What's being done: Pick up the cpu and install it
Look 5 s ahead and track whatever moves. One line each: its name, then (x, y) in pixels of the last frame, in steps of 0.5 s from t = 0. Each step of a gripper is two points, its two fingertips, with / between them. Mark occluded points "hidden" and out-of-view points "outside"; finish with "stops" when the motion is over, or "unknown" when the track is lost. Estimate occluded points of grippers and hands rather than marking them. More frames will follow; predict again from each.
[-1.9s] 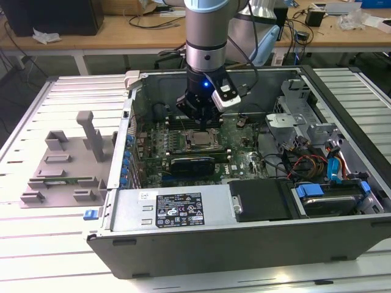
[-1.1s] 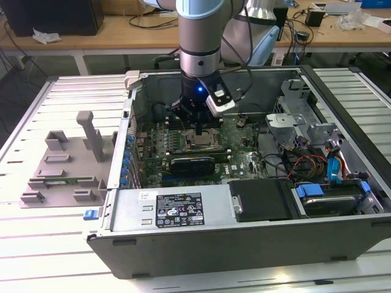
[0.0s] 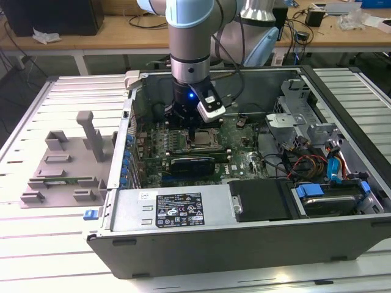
gripper: (192, 138)/(192, 138) (191, 139)/(191, 139) (190, 139)/(190, 139) (189, 140)/(189, 140) (189, 140)/(189, 140) (189, 140)/(189, 140) (189, 140)/(189, 140) (189, 139)/(189, 139) (189, 137)/(189, 137) (189, 132)/(189, 132) (189, 127)/(189, 127)

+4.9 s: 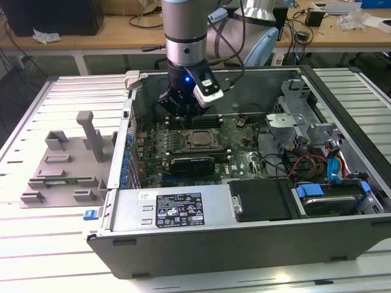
gripper: (189, 127)/(189, 127) (189, 127)/(189, 127) (191, 127)/(191, 127) (195, 127)/(195, 127) (200, 127)/(200, 127) (200, 124)/(200, 124) (200, 124)/(200, 124) (200, 124)/(200, 124) (200, 123)/(200, 123) (198, 124)/(198, 124) (196, 124)/(196, 124)

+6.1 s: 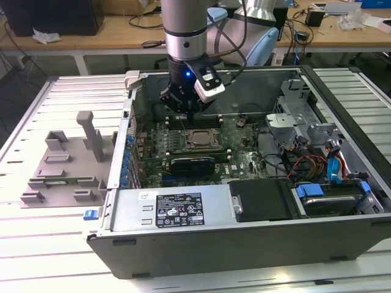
metal CPU socket lever: (183, 123) (183, 123) (183, 123) (183, 123) (183, 123) (183, 123) (183, 123) (183, 123) (185, 123) (193, 124) (197, 124)
gripper: (191, 124)/(190, 124) (188, 124)/(187, 124) (186, 124)/(186, 124) (185, 124)/(185, 124) (179, 124)/(179, 124) (172, 119)/(171, 119) (171, 115)/(171, 115) (173, 114)/(172, 114) (179, 114)/(179, 114) (190, 114)/(190, 114) (195, 113)/(194, 113)

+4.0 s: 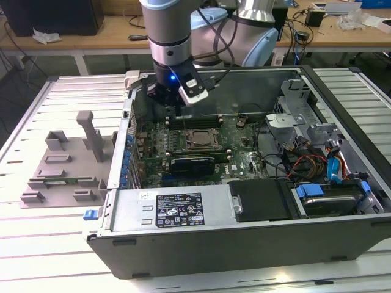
metal CPU socket lever: (185, 123) (193, 124) (197, 124) (197, 124) (197, 124) stops
gripper: (179, 114)/(179, 114) (190, 114)/(190, 114) (195, 113)/(194, 113) (195, 115)/(195, 115) (197, 119)/(197, 119) (200, 121)/(200, 121) (200, 120)/(200, 120) (201, 121)/(200, 121) (202, 122)/(202, 122) stops

